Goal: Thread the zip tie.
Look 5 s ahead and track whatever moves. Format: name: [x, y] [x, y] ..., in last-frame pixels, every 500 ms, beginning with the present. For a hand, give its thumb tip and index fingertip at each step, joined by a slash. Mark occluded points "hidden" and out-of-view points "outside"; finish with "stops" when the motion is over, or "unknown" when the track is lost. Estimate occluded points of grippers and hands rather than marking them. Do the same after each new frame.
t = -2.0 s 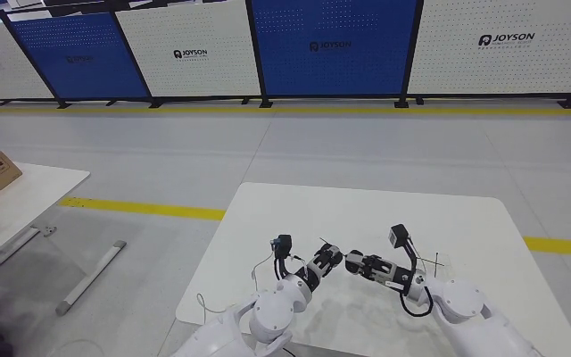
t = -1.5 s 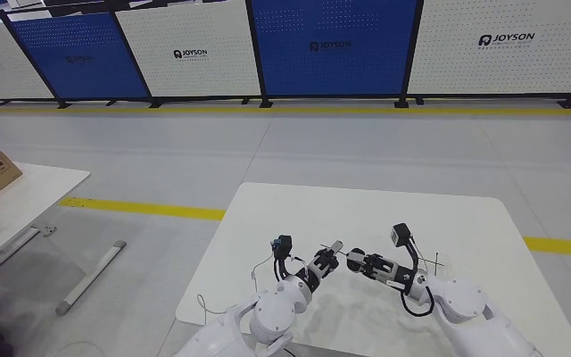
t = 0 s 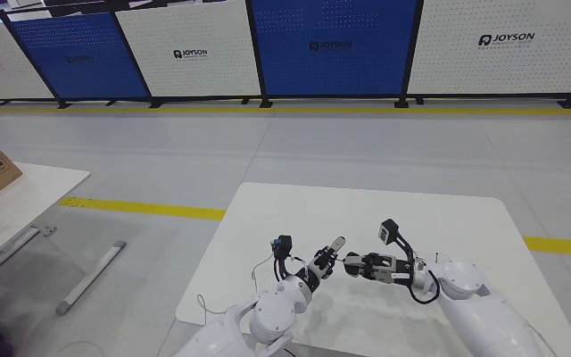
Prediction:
left robot hand: [344, 238]/[335, 255] [344, 238]/[335, 255] [344, 238]/[335, 255] [344, 238]/[335, 255] [343, 235]/[335, 259] [343, 234]/[337, 260] [342, 242]/[341, 257] [341, 252]/[342, 255] stops
right robot hand: [344, 260]/[346, 261] [346, 259]/[348, 260] [348, 258]/[350, 259] [349, 259]/[352, 260] [350, 259]/[352, 260] [350, 259]/[352, 260] [350, 259]/[352, 260] [350, 259]/[352, 260] [350, 259]/[352, 260] [350, 259]/[352, 260] [360, 249]/[362, 261]

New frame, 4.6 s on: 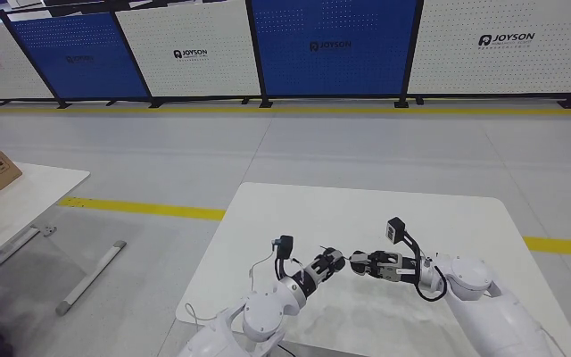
black zip tie: [338, 253] [337, 253] [336, 253] [336, 251] [335, 251] [334, 247] [330, 238] [330, 238] [330, 238] [330, 238] [337, 253]
left robot hand: [339, 253]/[341, 256] [339, 253]/[340, 256] [338, 252]/[340, 255] [337, 250]/[339, 253] [337, 249]/[339, 253] [335, 245]/[337, 248] [332, 237]/[334, 240] [332, 237]/[334, 240] [332, 237]/[334, 240] [332, 237]/[334, 240] [339, 252]/[339, 256]
right robot hand: [350, 259]/[352, 260] [362, 246]/[364, 261] [372, 237]/[374, 262] [372, 237]/[374, 262] [372, 237]/[374, 262] [372, 237]/[374, 262] [382, 234]/[382, 260] [426, 224]/[415, 251] [438, 226]/[423, 257] [445, 221]/[430, 254] [446, 220]/[431, 253]

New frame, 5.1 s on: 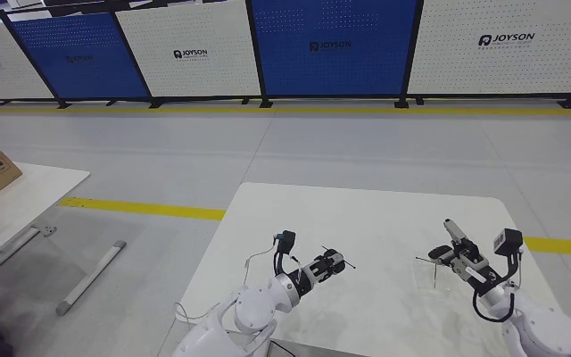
black zip tie: [339, 257] [337, 260] [334, 263] [320, 240] [308, 217] [300, 201] [289, 188] [284, 183] [293, 201] [303, 228] [310, 245]
left robot hand: [341, 256]/[341, 260] [339, 259]/[339, 263] [337, 263]/[337, 265] [323, 240]/[324, 243] [310, 215]/[312, 219] [300, 199]/[303, 202] [289, 186]/[293, 190] [284, 181]/[289, 185] [294, 199]/[297, 203] [304, 227]/[306, 230] [312, 245]/[312, 247]

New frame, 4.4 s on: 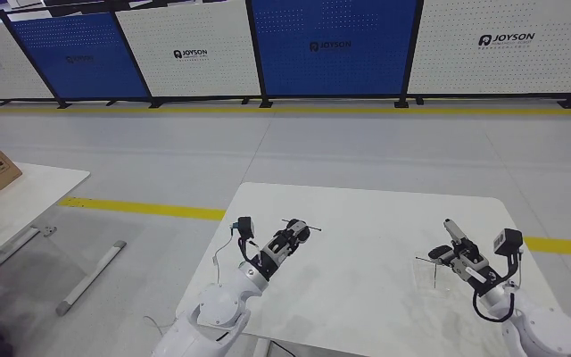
black zip tie: [302, 225] [308, 242] [315, 259] [321, 269] [323, 267] [319, 252] [307, 229] [297, 210] [305, 218] [318, 235] [334, 259]
left robot hand: [302, 223]/[305, 227] [310, 241]/[310, 244] [318, 259]/[316, 261] [323, 269]/[321, 271] [325, 266]/[323, 269] [321, 251]/[320, 254] [309, 228]/[308, 231] [298, 208]/[299, 212] [307, 216]/[307, 220] [321, 233]/[320, 237] [337, 258]/[334, 260]

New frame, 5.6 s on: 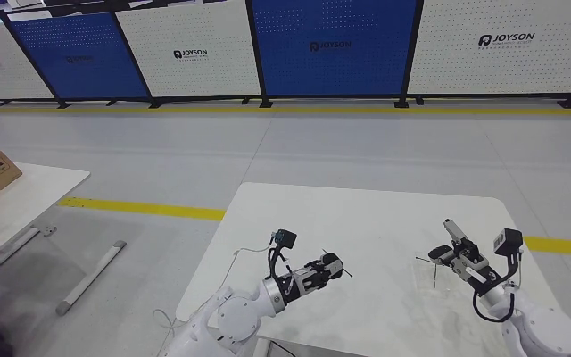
black zip tie: [337, 263] [341, 271] [338, 268] [334, 263] [330, 257] [329, 254] [326, 249] [329, 252] [335, 262] stops
left robot hand: [340, 263]/[337, 265] [344, 273]/[340, 272] [341, 270]/[338, 269] [336, 263]/[333, 264] [332, 257]/[330, 259] [330, 253]/[330, 256] [328, 247]/[328, 251] [331, 251]/[331, 254] [338, 261]/[337, 264] stops
right robot hand: [446, 220]/[431, 253] [446, 220]/[431, 253] [446, 220]/[431, 253] [446, 220]/[431, 253] [446, 220]/[431, 253] [446, 220]/[431, 253] [446, 220]/[431, 253] [446, 220]/[431, 253] [446, 220]/[431, 253] [439, 219]/[432, 252] [426, 217]/[433, 251]

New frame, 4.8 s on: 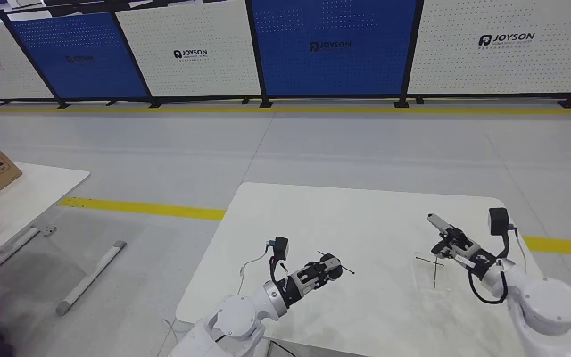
black zip tie: [335, 262] [334, 260] [326, 253] [325, 247] stops
left robot hand: [338, 261]/[337, 264] [336, 259]/[335, 262] [329, 252]/[328, 255] [327, 246]/[327, 250] stops
right robot hand: [429, 216]/[434, 250] [421, 219]/[431, 252] [418, 220]/[430, 253] [418, 220]/[430, 253] [407, 227]/[430, 255] [404, 234]/[431, 254] [406, 239]/[432, 253] [409, 242]/[434, 253] [410, 246]/[434, 254] [411, 250]/[434, 256] [411, 253]/[434, 258]

